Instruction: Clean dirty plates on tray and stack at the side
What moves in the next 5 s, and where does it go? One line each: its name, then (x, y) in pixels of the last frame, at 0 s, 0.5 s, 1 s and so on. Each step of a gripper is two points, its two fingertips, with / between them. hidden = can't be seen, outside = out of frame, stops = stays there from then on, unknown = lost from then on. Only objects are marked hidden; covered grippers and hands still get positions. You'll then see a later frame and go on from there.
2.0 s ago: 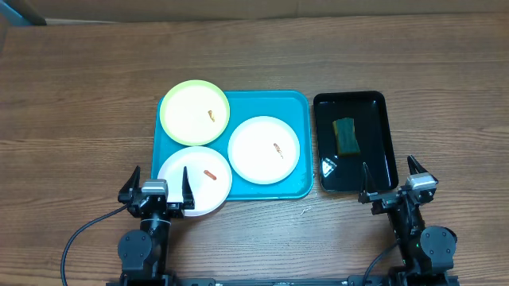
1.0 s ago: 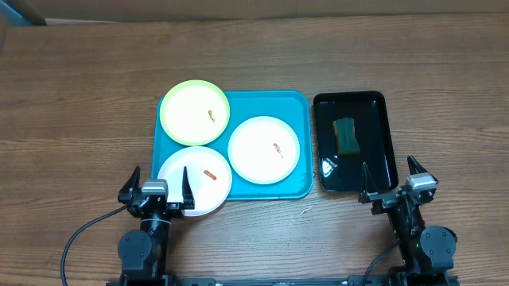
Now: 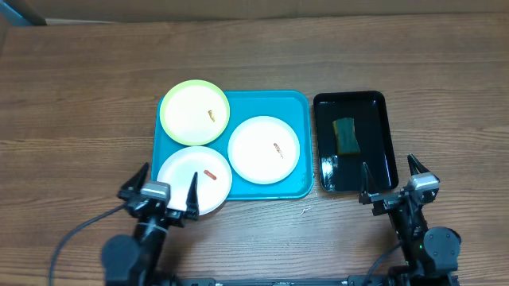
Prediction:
robot's left gripper: (150, 164)/(195, 173) (148, 127)/(195, 136) (188, 114)/(214, 111) (217, 129)/(245, 128) (221, 137)/(243, 136) (227, 145)/(245, 144) (227, 149)/(239, 148) (235, 145)/(236, 145) (232, 143)/(239, 142) stops
robot's right gripper: (364, 164)/(408, 156) (385, 125)/(436, 120) (361, 102)/(395, 104) (346, 113)/(377, 118) (340, 134)/(367, 140) (341, 136)/(370, 142) (341, 137)/(370, 143) (342, 138)/(369, 144) (342, 143)/(362, 147) (338, 149)/(358, 152) (348, 156)/(348, 156)

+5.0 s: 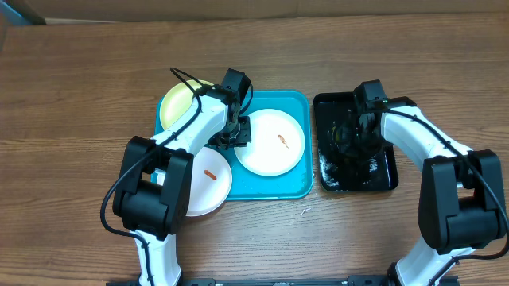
green and yellow sponge: (344, 141) (348, 143) (348, 142) (347, 141) (347, 142) (349, 143) (355, 142) (358, 145) (360, 144) (359, 141) (350, 137)
robot's right gripper: (348, 156)/(348, 156) (337, 128)/(362, 132) (337, 129)/(359, 133) (338, 129)/(357, 133) (337, 132)/(361, 138) (348, 146)/(349, 146) (357, 139)/(357, 139) (358, 141)/(358, 141) (359, 139)/(359, 139) (361, 135)/(361, 135) (357, 133)/(357, 133)

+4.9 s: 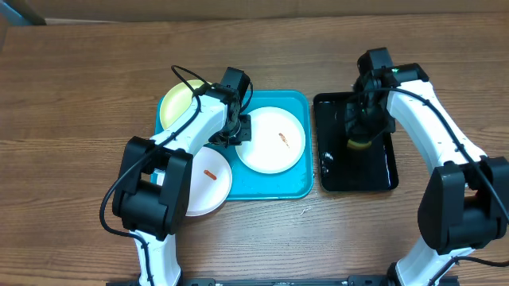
green and yellow sponge: (359, 138) (314, 133) (294, 132) (290, 134) (287, 135) (285, 132) (279, 131) (286, 116) (333, 122) (352, 135) (355, 141)
robot's right gripper: (358, 133)/(358, 133) (315, 122)/(315, 122) (294, 119)/(294, 119) (294, 127)/(294, 127) (295, 133)/(295, 133) (290, 136)/(290, 136) (282, 141)/(282, 141) (278, 122)/(278, 122) (336, 122)/(336, 122) (353, 136)/(353, 136) (342, 138)/(363, 140)

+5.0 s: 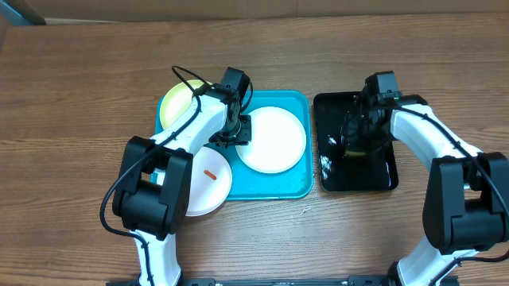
white plate: (271, 140) (271, 140) (271, 141) (275, 124) (281, 96) (309, 83) (338, 78) (341, 76) (326, 82) (259, 56) (183, 81)
robot's left gripper: (231, 141)/(243, 141) (232, 142)/(243, 141) (238, 143)/(238, 143) (235, 118)/(235, 118) (236, 89)/(236, 89) (275, 78)/(276, 78) (321, 70)/(321, 70) (321, 62)/(321, 62) (306, 83)/(306, 84) (194, 50)/(194, 50) (93, 94)/(93, 94)
robot's right gripper: (342, 138)/(363, 140) (346, 143)/(362, 146) (365, 103)/(396, 112) (408, 99)/(442, 119) stops

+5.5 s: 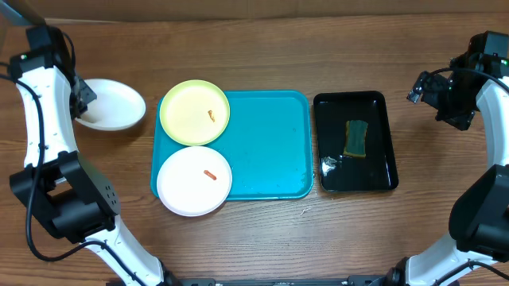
white plate: (108, 105) (109, 112) (110, 120) stops
pale pink plate with red smear: (194, 181) (194, 181) (194, 181) (194, 181) (198, 180) (203, 179) (214, 177) (242, 167) (261, 155) stops
robot's left gripper: (73, 118)/(73, 118) (73, 132)/(79, 128) (113, 147)/(139, 129) (149, 156)/(173, 148) (149, 175)/(180, 164) (156, 194)/(172, 186) (182, 194)/(182, 194) (227, 162)/(227, 162) (230, 155)/(230, 155) (223, 160)/(235, 158) (229, 157)/(229, 157)
robot's right gripper: (408, 98)/(443, 118) (408, 98)/(443, 118) (408, 98)/(443, 118) (408, 98)/(443, 118) (408, 98)/(443, 118) (408, 98)/(443, 118) (408, 98)/(443, 118) (408, 98)/(443, 118) (408, 98)/(443, 118) (408, 98)/(443, 117) (400, 97)/(432, 117)

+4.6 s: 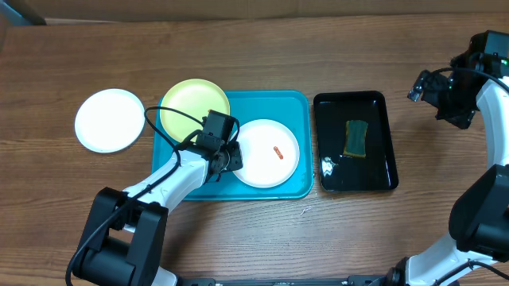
robot's right gripper: (409, 96)/(443, 115) (394, 99)/(426, 119) (352, 127)/(383, 132) (345, 145)/(362, 149) (336, 140)/(371, 146) (345, 130)/(366, 134) (356, 143)/(356, 143) (352, 139)/(352, 139) (359, 132)/(359, 132) (362, 127)/(362, 127) (357, 128)/(357, 128)

